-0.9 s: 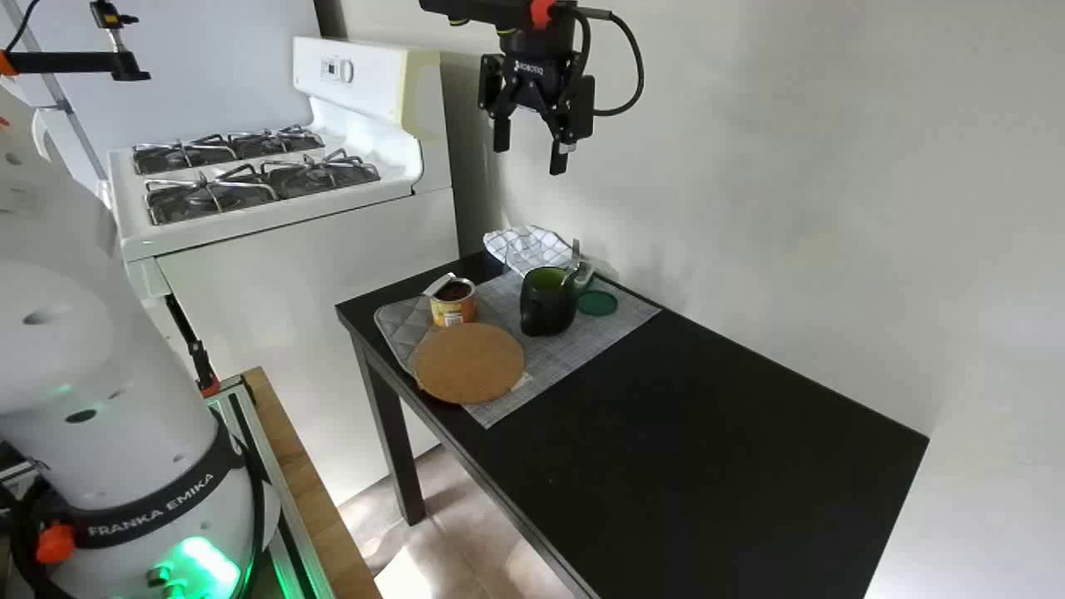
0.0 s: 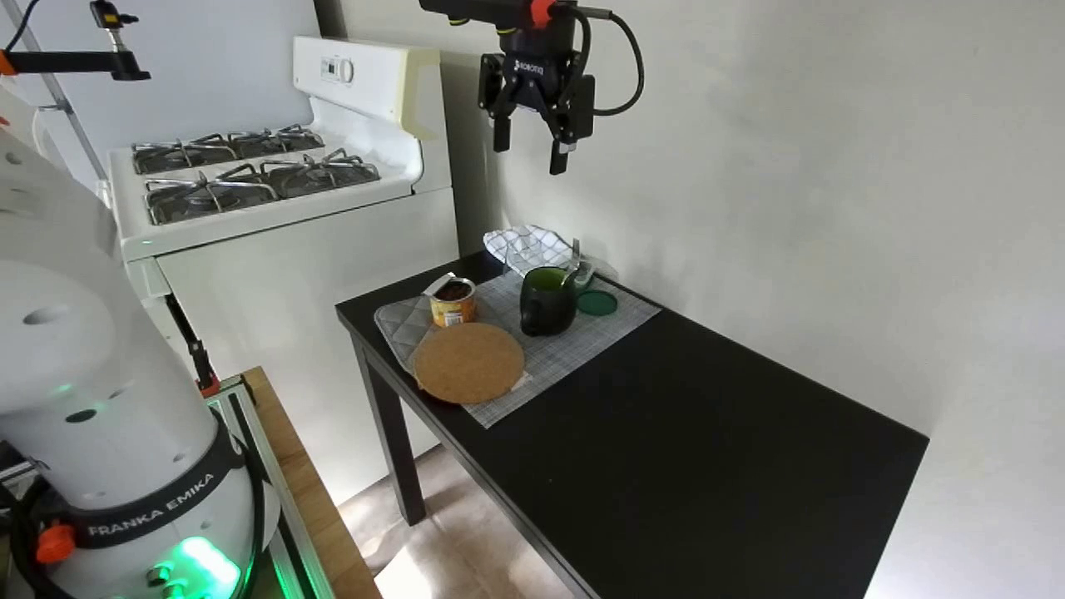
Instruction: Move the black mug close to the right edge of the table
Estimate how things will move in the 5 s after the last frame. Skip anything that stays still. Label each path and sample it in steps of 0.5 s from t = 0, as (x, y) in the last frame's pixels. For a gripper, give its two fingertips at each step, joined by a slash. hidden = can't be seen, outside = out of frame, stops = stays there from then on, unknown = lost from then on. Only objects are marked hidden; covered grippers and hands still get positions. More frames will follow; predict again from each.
gripper: (558, 174)/(505, 154) (558, 174)/(505, 154) (558, 174)/(505, 154) (570, 198)/(510, 178) (634, 239)/(566, 217) (633, 237)/(565, 215) (598, 242)/(537, 225) (520, 272)/(469, 260) (535, 315)/(486, 300) (538, 328)/(489, 312) (556, 315)/(509, 302)

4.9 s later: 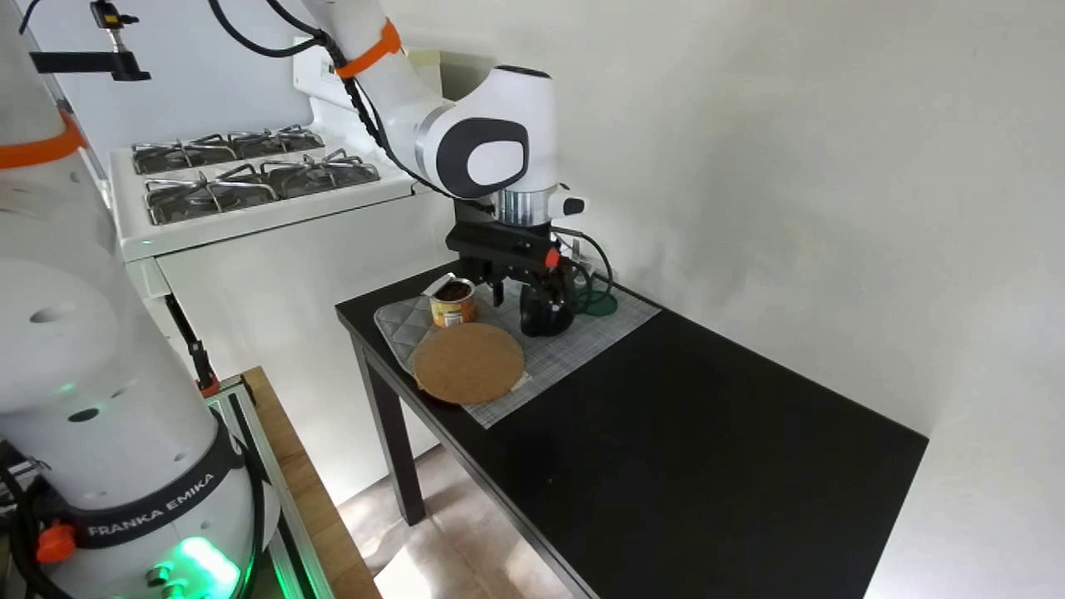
black mug with green interior: (548, 301) (548, 301) (548, 301) (554, 299) (571, 299) (594, 300) (697, 336) (739, 358) (771, 378) (803, 398) (817, 406)
metal fork: (567, 275) (567, 275) (567, 275) (574, 273) (591, 270) (615, 270) (730, 308) (774, 331) (807, 353) (840, 375) (859, 388)
gripper: (549, 319)/(501, 305) (549, 316)/(505, 303) (549, 316)/(514, 305) (543, 316)/(531, 312) (537, 312)/(528, 309) (577, 318)/(567, 314) (670, 358)/(658, 349) (733, 372)/(721, 363) (747, 394)/(736, 384) (772, 416)/(761, 405) (785, 426)/(770, 412)

